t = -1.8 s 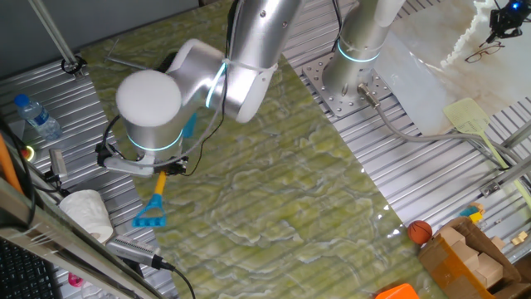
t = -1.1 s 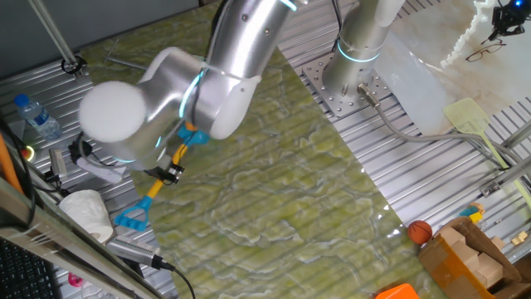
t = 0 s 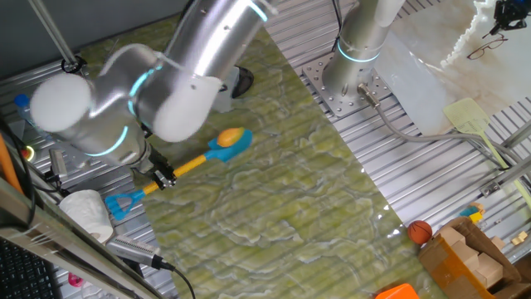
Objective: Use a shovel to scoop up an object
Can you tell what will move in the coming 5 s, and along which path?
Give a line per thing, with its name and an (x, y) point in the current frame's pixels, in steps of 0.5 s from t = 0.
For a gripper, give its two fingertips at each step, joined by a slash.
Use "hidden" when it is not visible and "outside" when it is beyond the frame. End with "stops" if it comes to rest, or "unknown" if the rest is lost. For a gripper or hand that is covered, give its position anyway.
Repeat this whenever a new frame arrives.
blue and yellow toy shovel: (180, 170) (190, 172) (207, 179) (217, 187) (223, 189) (229, 190) (233, 190) (236, 188) stops
orange toy mango: (231, 137) (242, 145) (260, 160) (267, 167) (273, 168) (278, 169) (281, 168) (284, 166) stops
gripper: (174, 179)/(171, 175) (178, 180)/(176, 175) (193, 186)/(191, 181) (203, 194)/(202, 189) (211, 195)/(210, 190) (216, 196)/(214, 191) (221, 200)/(219, 194) (225, 195)/(223, 190) stops

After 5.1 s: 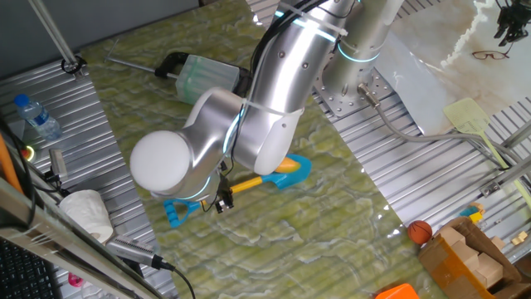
orange toy mango: (285, 165) (284, 168) (285, 173) (285, 179) stops
gripper: (228, 194)/(226, 190) (228, 196)/(226, 191) (228, 197)/(226, 191) (228, 197)/(226, 190) (227, 184)/(225, 181) (223, 162)/(223, 162) (230, 144)/(230, 144) (229, 145)/(229, 145) (244, 134)/(244, 134) (265, 121)/(265, 121) (256, 111)/(256, 111)

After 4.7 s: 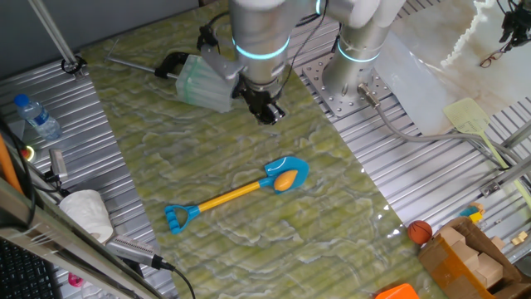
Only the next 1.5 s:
gripper: (261, 121)/(261, 121) (252, 105)/(252, 105) (246, 103)/(246, 103) (245, 103)/(245, 103)

